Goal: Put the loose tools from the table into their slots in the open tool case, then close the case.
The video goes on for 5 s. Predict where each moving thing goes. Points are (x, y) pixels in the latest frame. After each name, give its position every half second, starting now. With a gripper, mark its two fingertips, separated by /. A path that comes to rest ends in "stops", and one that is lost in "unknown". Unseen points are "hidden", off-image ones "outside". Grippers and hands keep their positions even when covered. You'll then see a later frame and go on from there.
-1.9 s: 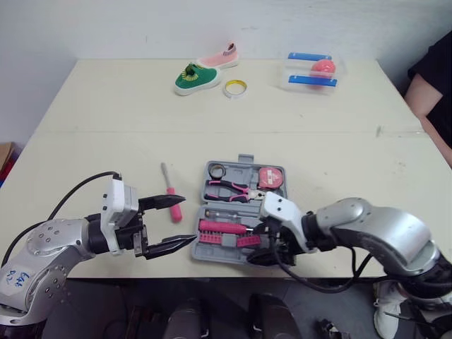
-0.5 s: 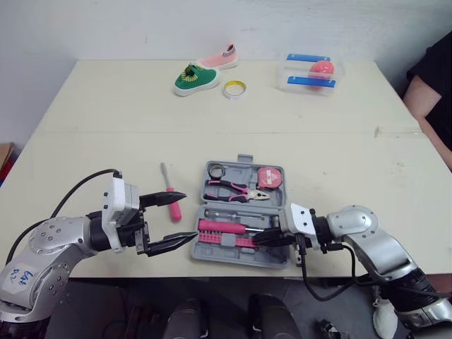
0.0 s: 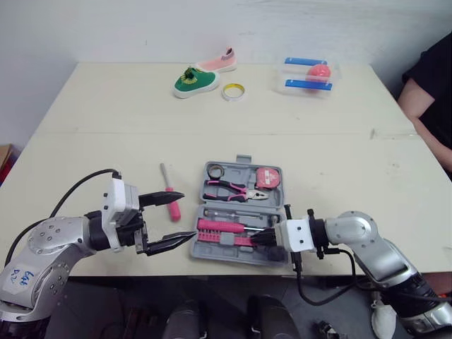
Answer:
pink-handled screwdriver: (172, 194) (172, 194) (172, 194) (172, 194) (172, 194) (173, 193) (172, 191) (194, 194) (217, 216) (238, 244) (241, 247)
left gripper: (185, 195)/(197, 232) (109, 191)/(132, 215) (45, 211)/(79, 224) (81, 201)/(116, 208) (133, 192)/(166, 194) (162, 197)/(191, 197) (165, 198)/(178, 200) (188, 193)/(195, 205) (204, 215)/(208, 225) (218, 244)/(218, 250) (226, 244)/(225, 250)
right gripper: (250, 237)/(251, 241) (313, 211)/(311, 218) (381, 202)/(361, 222) (349, 185)/(333, 215) (309, 171)/(300, 209) (299, 168)/(292, 207) (292, 169)/(286, 210) (319, 170)/(310, 209) (324, 187)/(317, 227) (321, 208)/(318, 249) (322, 210)/(318, 250)

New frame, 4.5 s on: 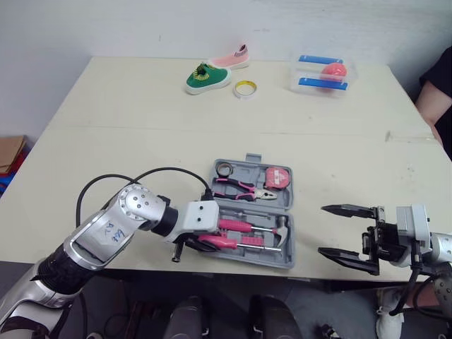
pink screwdriver bit holder: (253, 241) (253, 241) (253, 241) (253, 241) (253, 241) (253, 241) (251, 241) (249, 240) (247, 234) (245, 228) (244, 225)
pink-handled screwdriver: (238, 244) (241, 247) (244, 249) (246, 251) (246, 252) (246, 252) (243, 252) (240, 250) (239, 244) (237, 238) (237, 234)
grey plastic tool case: (248, 214) (248, 214) (248, 214) (248, 214) (248, 214) (248, 214) (246, 214) (244, 212) (242, 207) (240, 202) (239, 198)
left gripper: (218, 244)/(218, 250) (226, 244)/(225, 250) (234, 245)/(231, 250) (242, 246)/(238, 251) (244, 246)/(240, 251) (244, 237)/(242, 242) (225, 217)/(222, 221) (205, 199)/(204, 202) (187, 183)/(195, 190) (168, 166)/(186, 178) (167, 160)/(186, 171)
right gripper: (321, 208)/(318, 249) (322, 210)/(318, 250) (323, 212)/(319, 252) (325, 215)/(319, 253) (325, 218)/(319, 256) (331, 206)/(316, 234) (307, 210)/(300, 226) (290, 211)/(289, 218) (303, 195)/(295, 204) (317, 178)/(301, 190) (315, 170)/(298, 181)

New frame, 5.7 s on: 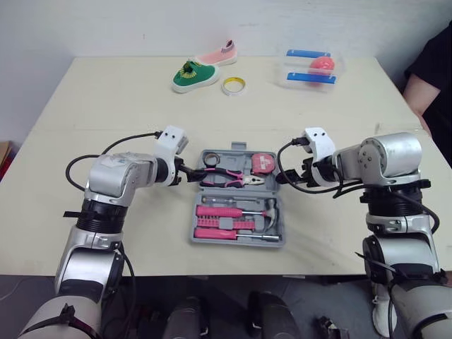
grey plastic tool case: (239, 198) (239, 198) (239, 192) (242, 191) (244, 199) (244, 210) (244, 215) (243, 213) (244, 204) (238, 194) (236, 189)
left gripper: (203, 172)/(208, 174) (204, 173)/(208, 176) (202, 168)/(205, 171) (200, 167)/(202, 169) (184, 174)/(190, 181) (148, 187)/(161, 202) (164, 180)/(172, 189) (203, 171)/(204, 173) (213, 178)/(215, 180) (200, 192)/(202, 194) (209, 176)/(211, 178)
right gripper: (278, 176)/(275, 179) (273, 176)/(270, 179) (274, 172)/(272, 176) (281, 173)/(279, 177) (297, 179)/(290, 189) (323, 188)/(308, 212) (306, 228)/(299, 242) (281, 249)/(281, 253) (268, 228)/(268, 232) (267, 200)/(267, 203) (279, 195)/(279, 198)

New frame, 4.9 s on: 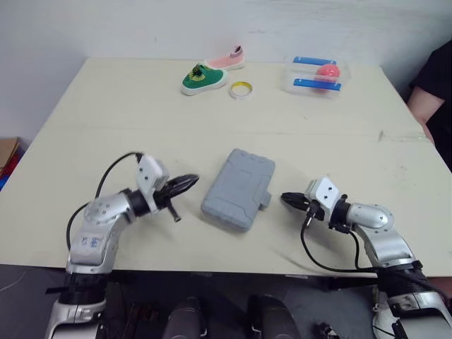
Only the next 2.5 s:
left gripper: (198, 176)/(199, 178) (256, 178)/(258, 180) (258, 184)/(259, 186) (251, 182)/(253, 184) (194, 176)/(202, 185) (114, 167)/(133, 188)
right gripper: (281, 195)/(281, 198) (268, 196)/(268, 198) (262, 202)/(262, 204) (258, 198)/(258, 200) (286, 182)/(284, 197) (333, 162)/(326, 196)

